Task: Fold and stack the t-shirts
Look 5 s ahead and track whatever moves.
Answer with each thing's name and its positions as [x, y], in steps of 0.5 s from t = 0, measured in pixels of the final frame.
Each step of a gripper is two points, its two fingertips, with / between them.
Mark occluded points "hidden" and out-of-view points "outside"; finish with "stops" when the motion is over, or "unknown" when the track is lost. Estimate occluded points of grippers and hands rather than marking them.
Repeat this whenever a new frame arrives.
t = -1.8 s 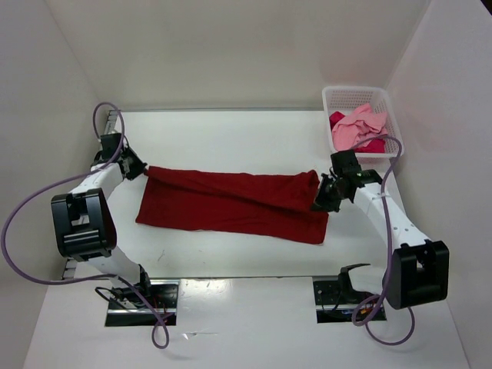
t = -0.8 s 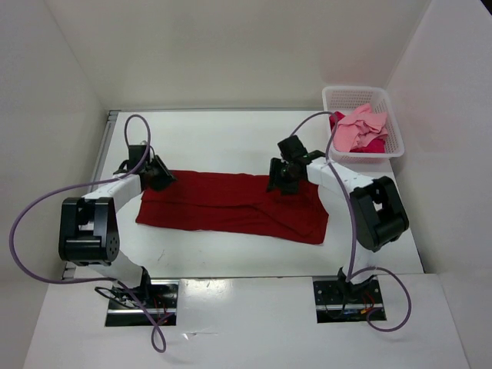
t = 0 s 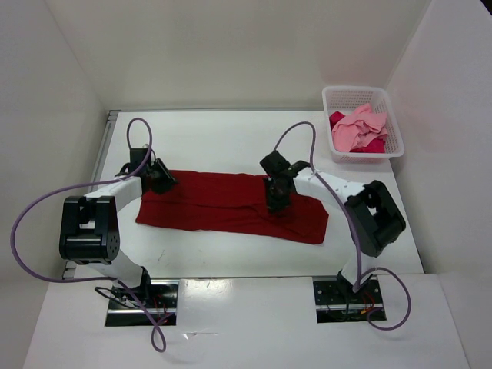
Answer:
dark red t-shirt: [233, 204] [233, 204] [233, 204] [233, 204] [231, 201] [228, 193] [217, 185] [204, 175] [200, 173] [201, 174] [211, 178]
robot's left gripper: [173, 186]/[178, 182] [175, 182]/[180, 179] [195, 181]/[200, 178] [198, 184]/[203, 181] [163, 188]/[167, 182] [172, 172]/[174, 170] [194, 170]/[194, 170] [192, 180]/[195, 179] [175, 174]/[180, 170] [173, 176]/[178, 172] [174, 179]/[179, 175]
robot's right gripper: [269, 212]/[270, 212] [265, 208]/[269, 208] [261, 228]/[264, 229] [297, 187]/[297, 187] [304, 185]/[304, 185] [272, 156]/[278, 158] [276, 184]/[276, 184] [242, 134]/[244, 135] [220, 174]/[221, 174] [186, 215]/[198, 217] [231, 215]/[231, 215]

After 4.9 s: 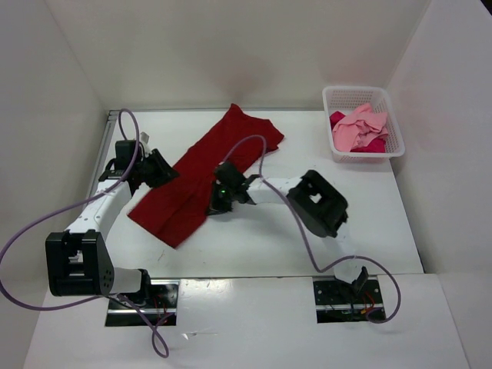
dark red t-shirt: [204, 176] [240, 184] [241, 184] [241, 184] [241, 181] [243, 172] [244, 163] stops
robot's left gripper: [172, 178]/[178, 174] [194, 211]/[201, 208] [198, 244]/[210, 239] [202, 254]/[211, 250] [208, 269]/[208, 269] [210, 190]/[210, 190] [215, 163]/[215, 163] [213, 156]/[217, 154] [224, 205]/[228, 203] [217, 214]/[222, 211] [207, 203]/[215, 198]
robot's right gripper: [206, 213]/[206, 213] [259, 221]/[271, 224] [270, 249]/[281, 255] [265, 254]/[272, 258] [267, 266]/[267, 266] [273, 196]/[273, 196] [273, 169]/[273, 169] [277, 163]/[279, 164] [240, 183]/[240, 183] [244, 166]/[244, 166] [252, 159]/[252, 159]

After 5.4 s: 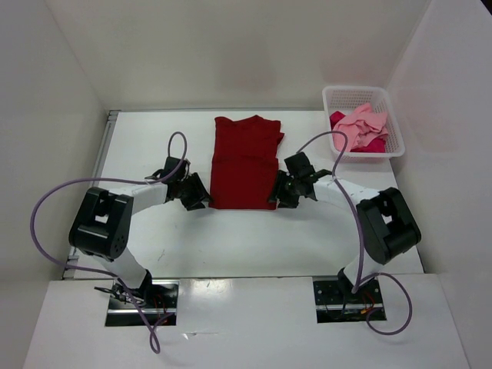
dark red t-shirt: [246, 163] [245, 175] [243, 188] [245, 178] [245, 170] [244, 169] [242, 172] [241, 177] stops
robot's left gripper: [205, 206]/[213, 201] [210, 203]/[212, 202] [205, 220]/[205, 220] [213, 159]/[213, 159] [211, 146]/[213, 145] [224, 155]/[229, 152] [220, 190]/[226, 187] [224, 160]/[231, 155] [210, 159]/[216, 153] [190, 163]/[204, 153] [205, 185]/[215, 179]
robot's right gripper: [267, 201]/[278, 205] [270, 208]/[271, 208] [269, 232]/[269, 232] [279, 160]/[279, 160] [274, 144]/[278, 146] [271, 159]/[271, 159] [268, 188]/[268, 188] [268, 180]/[268, 180] [257, 164]/[257, 164] [252, 153]/[260, 157] [257, 152]/[268, 157]

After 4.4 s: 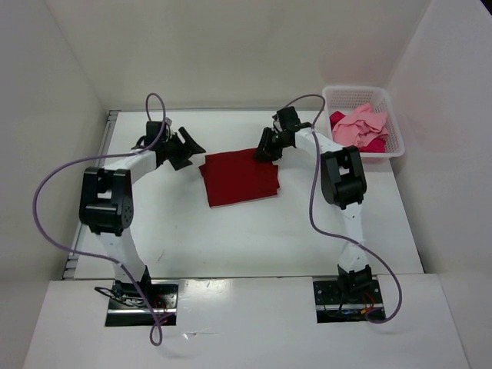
dark red t-shirt: [241, 177] [242, 176] [229, 159] [166, 139] [123, 131] stops
light pink t-shirt: [359, 128] [359, 128] [359, 128] [359, 128] [359, 128] [359, 128] [359, 128] [359, 128] [358, 125] [337, 108] [241, 116]
robot's left gripper: [193, 162]/[205, 152] [201, 187]/[213, 179] [220, 163]/[220, 163] [125, 143]/[132, 132] [134, 176]/[144, 158] [222, 187]/[226, 185] [230, 196]/[238, 193] [226, 199]/[234, 194] [225, 199]/[233, 194] [213, 169]/[221, 164] [170, 165]/[176, 154]
robot's right gripper: [253, 158]/[259, 160] [256, 148]/[266, 153] [263, 167]/[274, 172] [266, 173]/[276, 178] [273, 174]/[273, 174] [330, 112]/[336, 117] [357, 116]/[371, 131] [369, 122]/[382, 137] [367, 122]/[367, 122] [337, 51]/[337, 51] [281, 36]/[281, 36]

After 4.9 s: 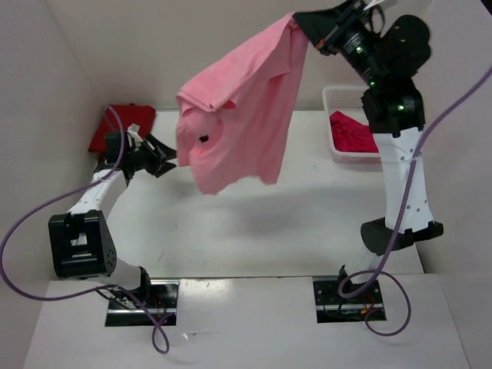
light pink t-shirt: [241, 111] [236, 145] [230, 178] [224, 211] [212, 207] [200, 201] [198, 199] [198, 199] [198, 198] [225, 187] [224, 191]
robot's left gripper: [176, 164]/[182, 154] [165, 174]/[172, 164] [177, 203]/[188, 196] [189, 212]/[195, 209] [187, 206]/[187, 206] [163, 193]/[163, 193] [161, 191]/[161, 191] [163, 192]/[163, 192] [163, 192]/[163, 192] [158, 193]/[158, 193] [154, 193]/[159, 186]
robot's right gripper: [292, 16]/[292, 16] [278, 169]/[286, 177] [234, 205]/[245, 205] [230, 211]/[241, 211] [232, 203]/[232, 203] [275, 159]/[275, 159] [223, 189]/[235, 189] [201, 196]/[214, 196] [204, 191]/[204, 191] [281, 172]/[281, 172] [287, 184]/[288, 185]

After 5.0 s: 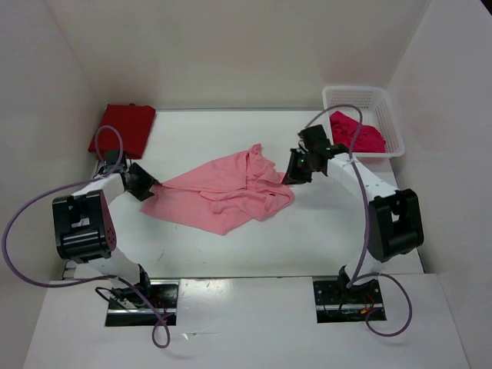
light pink t-shirt: [223, 191] [222, 192] [221, 192] [221, 192] [221, 192] [221, 192] [221, 192] [223, 193] [225, 195] [229, 200] [231, 188]
robot's left gripper: [153, 193]/[159, 184] [177, 182]/[187, 174] [181, 178]/[190, 169] [180, 177]/[189, 168] [179, 176]/[187, 167] [179, 177]/[187, 167] [178, 177]/[185, 168] [173, 176]/[178, 169] [177, 164]/[183, 158] [220, 198]/[228, 195] [225, 188]/[233, 184]
robot's right gripper: [283, 183]/[284, 183] [210, 193]/[215, 193] [195, 194]/[208, 191] [198, 198]/[209, 194] [198, 197]/[206, 195] [200, 195]/[204, 194] [204, 194]/[204, 194] [251, 186]/[251, 186] [280, 233]/[280, 233] [277, 228]/[279, 229] [270, 185]/[271, 185]

